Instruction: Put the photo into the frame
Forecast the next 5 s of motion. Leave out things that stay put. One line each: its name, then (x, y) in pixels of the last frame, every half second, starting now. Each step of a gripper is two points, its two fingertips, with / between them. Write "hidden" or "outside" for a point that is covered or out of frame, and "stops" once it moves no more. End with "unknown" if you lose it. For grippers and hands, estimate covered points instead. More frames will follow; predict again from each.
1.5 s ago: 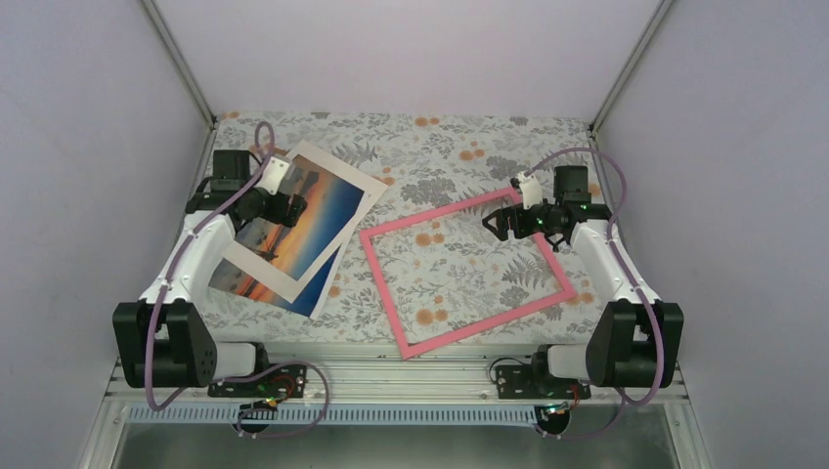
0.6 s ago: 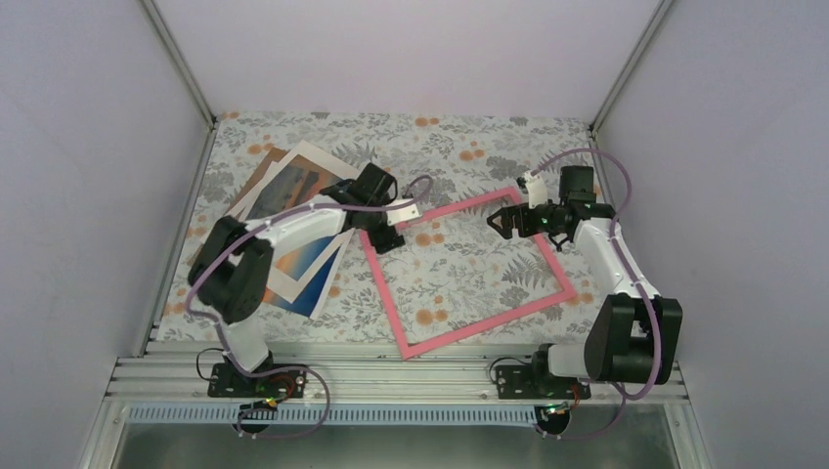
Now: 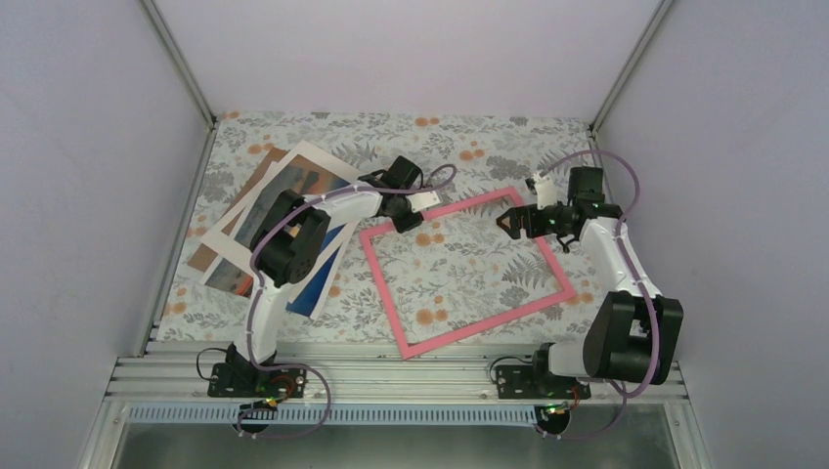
pink wooden picture frame: (464, 266) (465, 246) (466, 227) (472, 220) (478, 225) (479, 226) (458, 209) (462, 171) (466, 190) (461, 217) (464, 227)
robot's left gripper: (414, 213)/(419, 224) (419, 214)/(421, 219) (413, 196)/(416, 199) (419, 200)/(422, 202) (425, 209)/(428, 211) (424, 210)/(426, 212) (388, 128)/(406, 145) (326, 73)/(357, 95) (319, 108)/(350, 126) (321, 137)/(351, 150) (321, 153)/(351, 165)
robot's right gripper: (498, 221)/(529, 215) (502, 225)/(531, 204) (505, 255)/(526, 210) (514, 283)/(518, 235) (512, 267)/(509, 228) (509, 241)/(508, 234) (512, 231)/(512, 223) (496, 175)/(501, 169) (507, 183)/(509, 186) (501, 205)/(504, 212) (505, 210)/(515, 234)

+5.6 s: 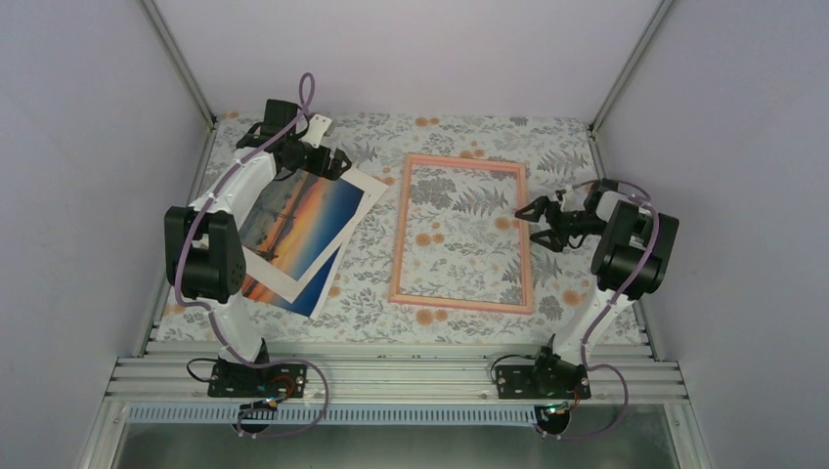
robot's left gripper: (320, 153)/(350, 165) (317, 162)/(347, 174) (284, 175)/(317, 190) (226, 211)/(264, 225) (176, 258)/(219, 263) (161, 282)/(206, 289) (169, 277)/(200, 305) (174, 267)/(187, 294) (192, 279)/(192, 280) (172, 248)/(172, 249) (166, 228)/(166, 228)
robot's right gripper: (517, 216)/(533, 239) (509, 217)/(527, 236) (505, 213)/(524, 230) (508, 193)/(531, 199) (491, 196)/(515, 198) (486, 195)/(509, 197) (486, 196)/(509, 197) (486, 195)/(509, 197) (486, 195)/(509, 197) (484, 193)/(507, 191) (429, 204)/(444, 176)

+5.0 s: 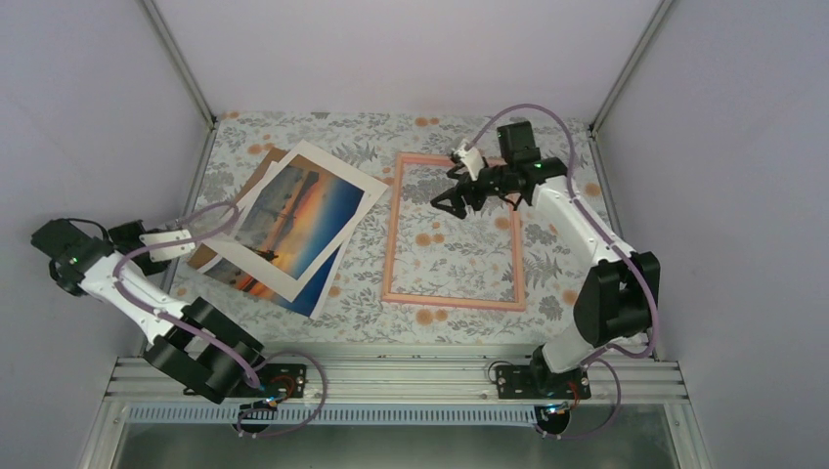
clear plastic sheet: (269, 218) (267, 208) (267, 203) (265, 200) (290, 201) (324, 203) (340, 197) (345, 169) (349, 181) (456, 135) (456, 212)
cream mat border: (297, 218) (297, 218) (297, 218) (297, 218) (313, 212) (330, 205) stops
robot's left gripper: (168, 231)/(168, 231) (182, 204)/(182, 205) (193, 200)/(193, 201) (196, 200)/(196, 201) (194, 170)/(222, 214) (255, 194)/(274, 235) (295, 193)/(300, 211) (284, 146)/(284, 146) (351, 136)/(351, 136) (417, 120)/(418, 120) (423, 168)/(423, 168)
robot's right gripper: (433, 202)/(449, 175) (371, 246)/(373, 202) (309, 248)/(314, 210) (300, 207)/(300, 206) (352, 174)/(352, 173) (397, 190)/(398, 189) (402, 189)/(402, 188) (430, 156)/(456, 118) (546, 136)/(591, 125) (563, 170)/(601, 170) (550, 185)/(579, 189)

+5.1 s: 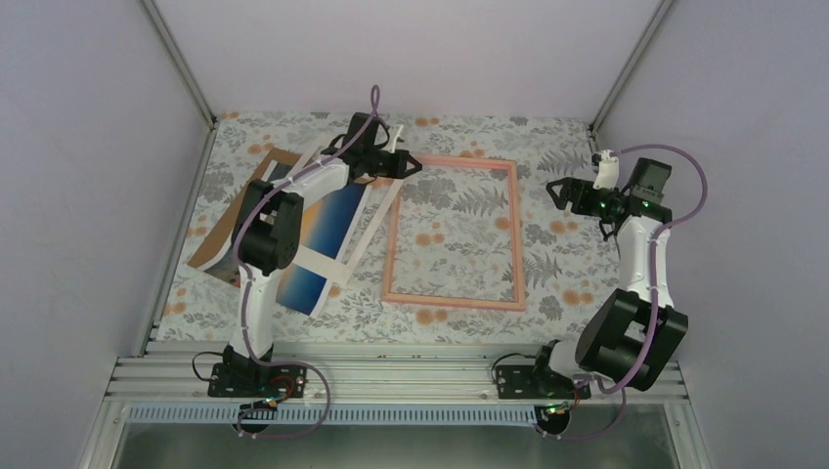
clear plastic sheet: (456, 223) (414, 218) (369, 213) (348, 199) (373, 153) (467, 80) (507, 120) (460, 228) stops
cream mat border: (330, 205) (330, 205) (322, 205) (307, 207) (301, 209) stops
sunset photo: (289, 233) (289, 233) (282, 236) (269, 240) (264, 242) stops
brown backing board: (278, 223) (278, 223) (271, 227) (257, 234) (251, 237) stops
robot's left gripper: (420, 167)/(420, 167) (369, 163)/(369, 163) (322, 171)/(323, 171) (287, 175)/(288, 175) (328, 105)/(328, 105) (418, 74)/(418, 74) (496, 100)/(496, 100) (458, 172)/(458, 172) (442, 180)/(443, 179) (437, 196)/(444, 191) (429, 208)/(436, 205)
robot's right gripper: (549, 185)/(578, 190) (541, 188)/(568, 194) (544, 185)/(573, 190) (546, 180)/(576, 185) (545, 178)/(574, 183) (563, 179)/(593, 187) (599, 196)/(626, 210) (579, 214)/(601, 226) (529, 233)/(542, 245) (535, 232)/(535, 233) (536, 227)/(536, 227)

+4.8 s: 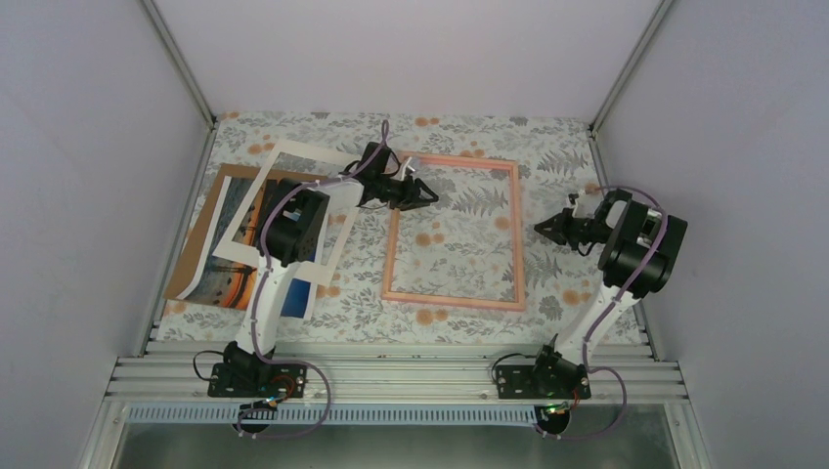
robot's left gripper: (430, 204)/(438, 200) (428, 213)/(436, 209) (427, 217)/(434, 214) (432, 211)/(432, 210) (437, 187)/(438, 187) (442, 183)/(443, 183) (437, 197)/(442, 195) (435, 211)/(442, 209) (444, 203)/(448, 202) (432, 206)/(432, 205) (426, 205)/(426, 205)
robot's right gripper: (536, 228)/(536, 228) (536, 224)/(536, 224) (538, 220)/(538, 221) (538, 217)/(538, 217) (535, 205)/(540, 212) (533, 208)/(536, 212) (538, 209)/(539, 209) (540, 214)/(541, 214) (540, 218)/(540, 219) (528, 210)/(536, 221) (526, 216)/(534, 226)

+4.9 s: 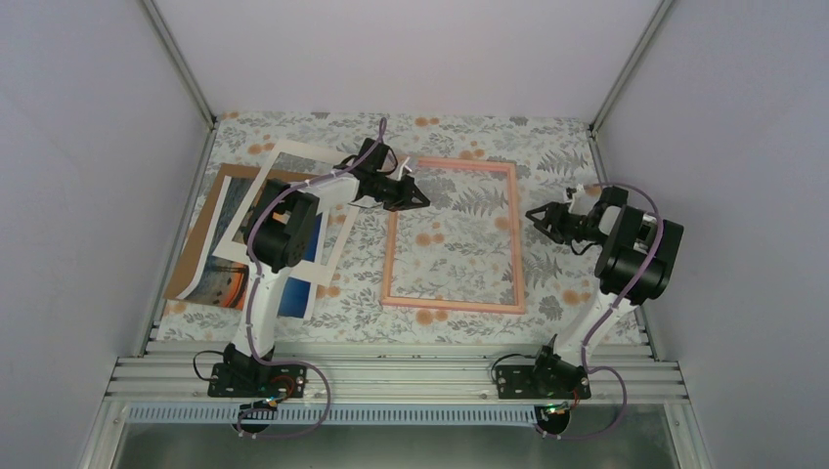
pink wooden picture frame: (455, 234) (455, 234) (455, 234) (455, 234) (455, 234) (455, 234) (455, 234) (452, 232) (444, 225) (431, 211) (431, 211)
clear plastic sheet: (455, 232) (455, 232) (455, 232) (455, 232) (455, 232) (455, 232) (455, 232) (452, 230) (444, 223) (436, 188) (448, 88)
robot's left gripper: (428, 204)/(428, 204) (419, 207)/(420, 206) (417, 207)/(418, 207) (416, 209)/(417, 209) (415, 209)/(415, 208) (412, 209)/(413, 209) (411, 211)/(411, 210) (414, 195)/(414, 195) (397, 184)/(397, 184) (402, 158)/(402, 157) (456, 104)/(456, 104)
robot's right gripper: (527, 214)/(535, 224) (525, 216)/(532, 225) (522, 214)/(530, 222) (520, 215)/(528, 221) (520, 212)/(528, 219) (521, 212)/(531, 218) (521, 210)/(531, 217) (511, 223)/(520, 230) (501, 217)/(510, 225) (494, 203)/(502, 211) (558, 194)/(572, 208)

